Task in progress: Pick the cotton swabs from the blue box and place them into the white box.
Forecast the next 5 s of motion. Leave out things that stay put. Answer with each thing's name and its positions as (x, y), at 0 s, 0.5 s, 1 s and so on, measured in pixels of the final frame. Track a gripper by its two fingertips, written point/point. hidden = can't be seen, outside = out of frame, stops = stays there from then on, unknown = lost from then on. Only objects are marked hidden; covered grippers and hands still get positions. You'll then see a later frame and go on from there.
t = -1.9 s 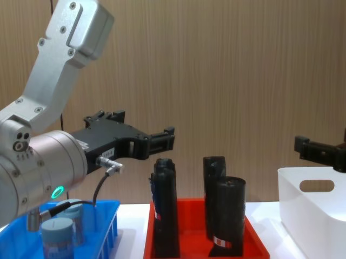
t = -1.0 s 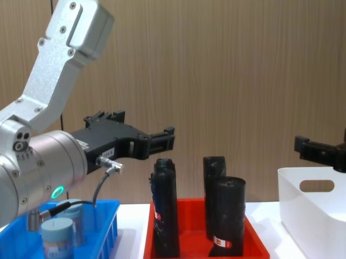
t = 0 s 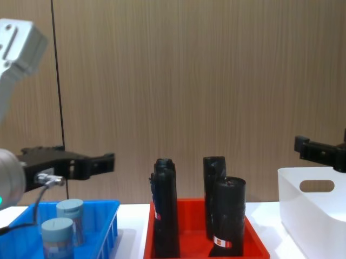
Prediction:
cotton swab jar with blue lid: (58, 244) (58, 244) (58, 244) (58, 244) (58, 244) (58, 244) (58, 244) (59, 243) (63, 229) (75, 196) (97, 173)
left gripper: (62, 151)/(112, 160) (44, 175)/(92, 182) (26, 199)/(72, 203) (24, 211)/(68, 214) (32, 215)/(74, 218) (40, 219)/(79, 222) (46, 222)/(82, 227) (56, 222)/(81, 226) (61, 208)/(84, 212) (71, 179)/(95, 182) (91, 155)/(116, 160)

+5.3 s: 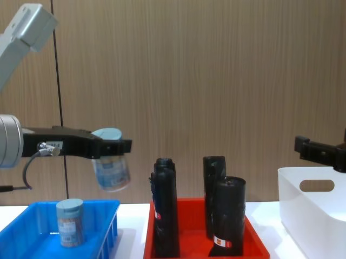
cotton swab jar with blue lid: (110, 160) (138, 151) (168, 143) (193, 138) (203, 135) (206, 134) stops
left gripper: (103, 141)/(129, 146) (131, 129)/(157, 136) (161, 117)/(184, 126) (186, 109)/(205, 118) (194, 105)/(213, 114) (197, 104)/(216, 112) stops
right gripper: (297, 144)/(345, 135) (297, 144)/(345, 135) (297, 144)/(345, 135) (297, 143)/(345, 135) (295, 139)/(342, 129) (289, 129)/(331, 117) (294, 135)/(323, 120) (269, 141)/(293, 124) (245, 147)/(264, 129) (221, 154)/(238, 133) (204, 158)/(223, 136)

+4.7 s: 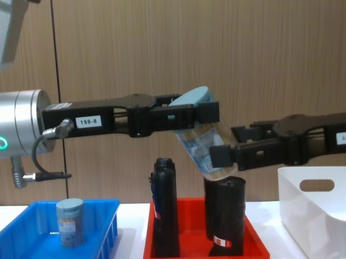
cotton swab jar with blue lid: (207, 134) (207, 134) (205, 136) (197, 152) (202, 150) (238, 145) (281, 140) (324, 138) (345, 155) hidden hidden
right gripper: (212, 157)/(230, 135) (198, 158)/(217, 136) (190, 155)/(208, 137) (186, 152)/(203, 135) (193, 148)/(210, 132) (229, 142)/(248, 129) (273, 137)/(292, 126) (314, 136)/(333, 127) (345, 152)/(345, 143) outside outside

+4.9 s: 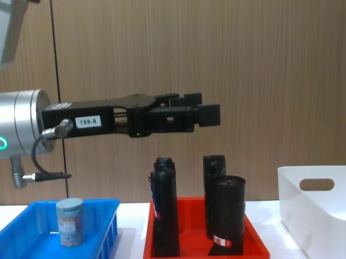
left gripper: (200, 101)/(218, 115) (198, 109)/(223, 124) (191, 117)/(222, 133) (182, 124)/(219, 141) (169, 125)/(211, 142) (154, 123)/(199, 141) (139, 120)/(186, 137) (123, 117)/(172, 134) stops
right gripper: outside (342, 180)/(345, 171) (323, 176)/(345, 168) (307, 169)/(345, 160) (299, 155)/(345, 145) (297, 144)/(345, 136) (297, 144)/(345, 135) (297, 144)/(345, 135) (294, 145)/(343, 136) (279, 158)/(325, 147) (255, 178)/(296, 164)

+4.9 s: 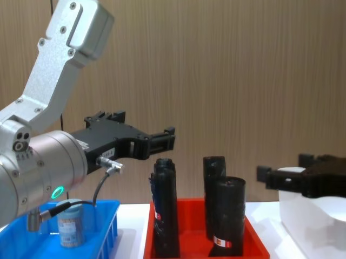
black garbage bag roll: (229, 220) (229, 220) (229, 220) (229, 220) (229, 219) (229, 211) (236, 197) (266, 158) (298, 125) (326, 128) (340, 146)
right gripper: (259, 174)/(301, 161) (236, 193)/(276, 177) (224, 201)/(261, 188) (216, 204)/(247, 192) (210, 204)/(236, 192) (213, 194)/(238, 183) (221, 178)/(246, 168) (253, 136)/(276, 129) (284, 103)/(306, 98) (312, 108)/(334, 104) (327, 127)/(345, 122)

